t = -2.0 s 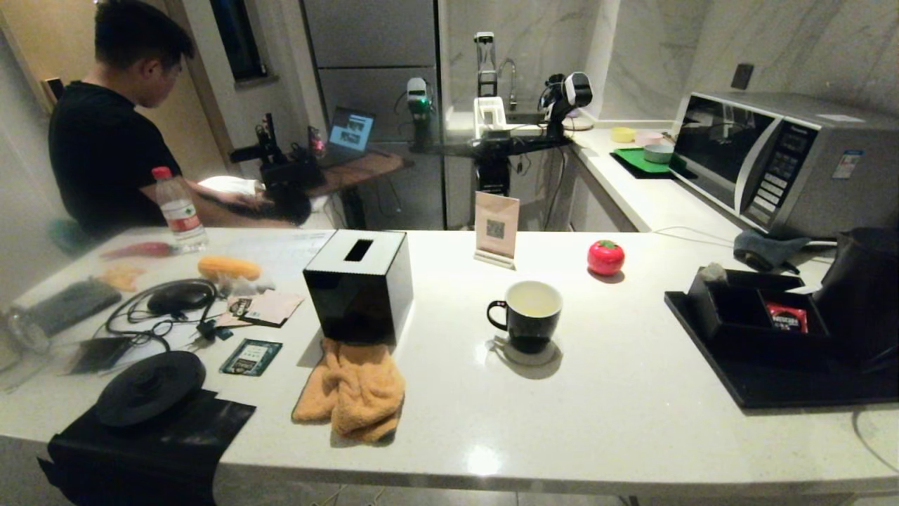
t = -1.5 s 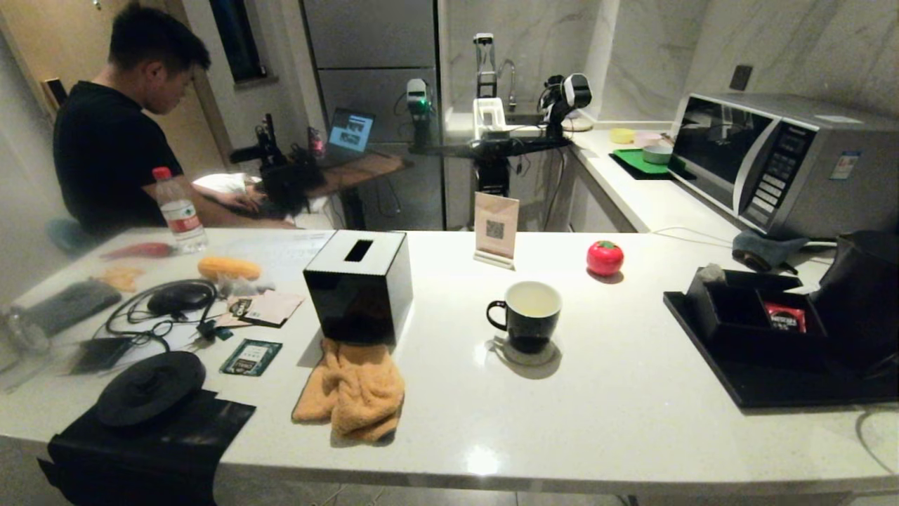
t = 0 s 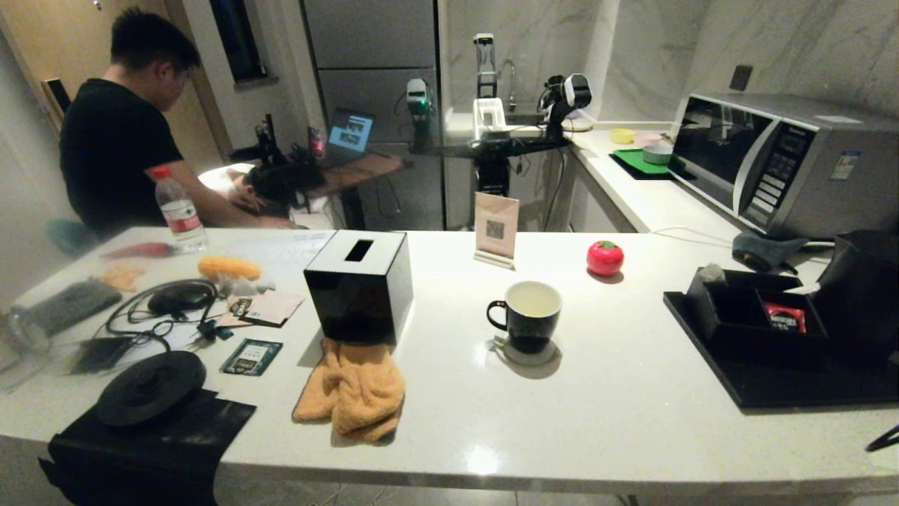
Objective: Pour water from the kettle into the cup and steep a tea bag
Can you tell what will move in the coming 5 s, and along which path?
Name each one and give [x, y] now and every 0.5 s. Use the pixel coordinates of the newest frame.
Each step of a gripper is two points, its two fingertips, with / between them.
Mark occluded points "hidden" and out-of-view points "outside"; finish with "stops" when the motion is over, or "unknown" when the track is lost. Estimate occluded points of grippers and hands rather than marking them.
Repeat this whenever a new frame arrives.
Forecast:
robot's right gripper: outside outside outside [880, 324]/[883, 324] [860, 267]/[862, 267] [800, 257]/[802, 256] [750, 249]/[774, 246] [720, 247]/[767, 241] [702, 243]/[756, 236] [694, 255]/[755, 255] [688, 261]/[750, 265]

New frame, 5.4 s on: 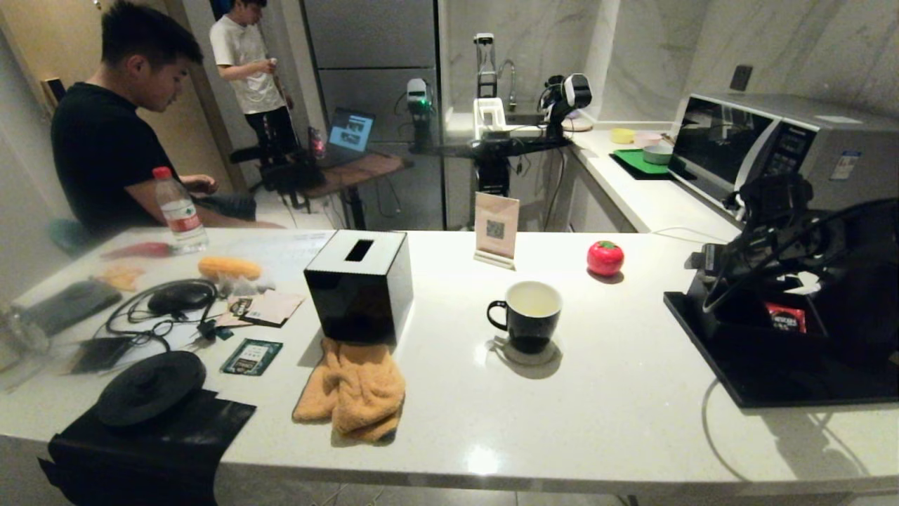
robot's right gripper: [688, 265]/[750, 270] [685, 266]/[747, 271] [685, 267]/[743, 272] [700, 269]/[724, 271] [710, 270]/[713, 270] [711, 268]/[715, 268] [718, 262]/[722, 263] [720, 261]/[724, 261] [719, 264]/[723, 264] [717, 274]/[721, 274] [717, 276]/[721, 276]

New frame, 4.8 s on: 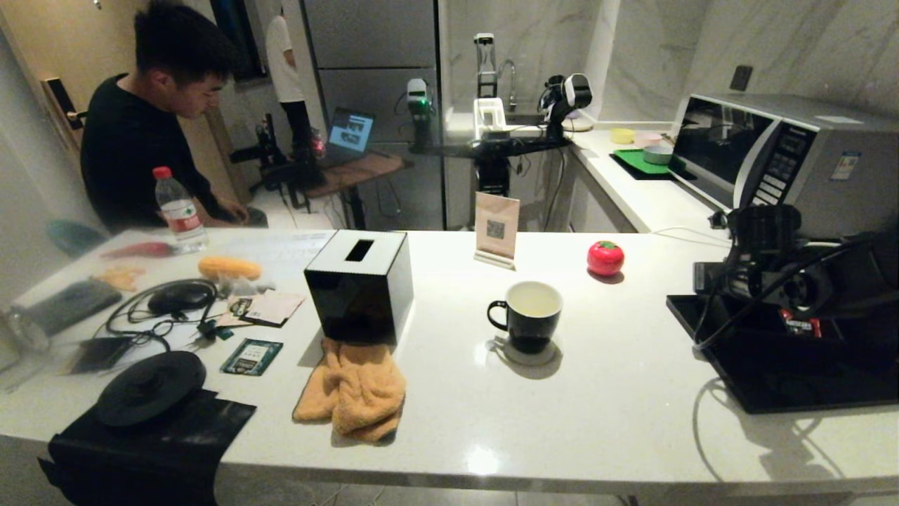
robot's right gripper: [717, 276]/[721, 276] [716, 277]/[722, 277] [699, 277]/[741, 277] [693, 270]/[751, 271] [696, 272]/[760, 272] [697, 269]/[764, 268] [693, 274]/[760, 272] [690, 279]/[756, 278] [706, 280]/[738, 279] [719, 276]/[721, 276] [719, 269]/[722, 269]

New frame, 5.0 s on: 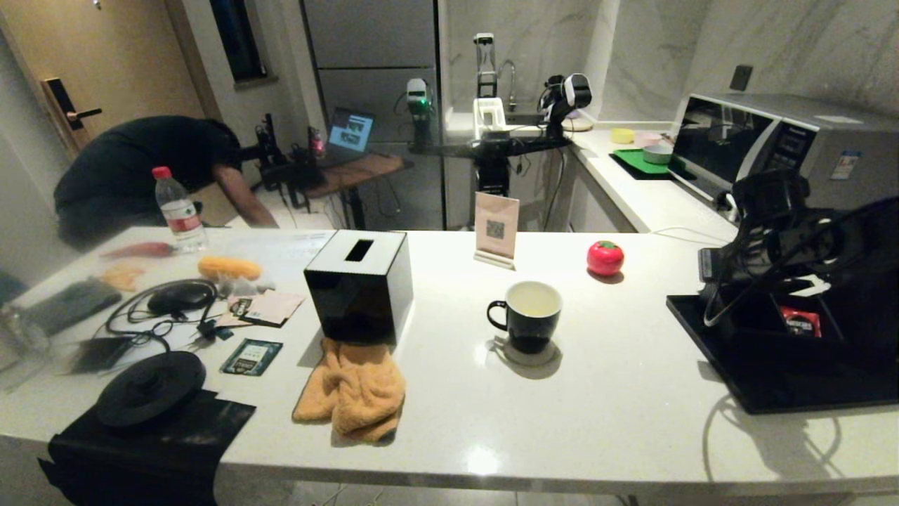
tea bag: hidden [714, 281] [721, 256] [698, 236] [673, 221] [655, 229] [620, 228] [612, 237] [604, 247] [595, 252] [575, 239]
robot's left gripper: outside outside outside outside outside outside outside outside outside [67, 471]/[70, 472] [183, 385]/[184, 386]
robot's right gripper: [719, 269]/[722, 269] [727, 254]/[730, 254] [731, 240]/[733, 240] [714, 217]/[717, 217] [684, 209]/[687, 209] [667, 217]/[670, 216] [632, 212]/[634, 211] [616, 230]/[618, 228] [614, 236]/[616, 235] [609, 231]/[612, 230] [584, 219]/[587, 218]

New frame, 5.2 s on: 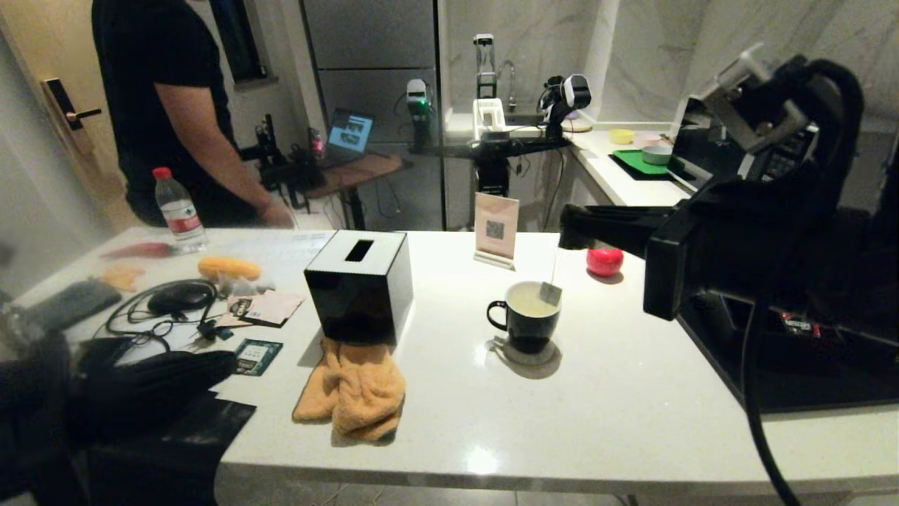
tea bag: [567, 233] [562, 195] [545, 208] [510, 232] [474, 256] [446, 272] [424, 277] [414, 273] [400, 260] [402, 274] [407, 290]
robot's left gripper: [240, 359]/[241, 360] [358, 321]/[360, 323] [405, 289]/[437, 316] [412, 291]/[461, 333] [416, 279]/[472, 325] [424, 275]/[482, 323] [425, 273]/[485, 322] [425, 277]/[485, 327] [427, 298]/[488, 357] [426, 290]/[487, 348] [429, 286]/[490, 343]
robot's right gripper: [577, 214]/[579, 212] [569, 173]/[571, 172] [555, 187]/[558, 185] [514, 212]/[517, 210] [476, 234]/[479, 232] [447, 245]/[450, 242] [427, 254]/[429, 251] [417, 247]/[420, 244] [402, 235]/[405, 232] [404, 257]/[407, 254] [409, 270]/[412, 267]

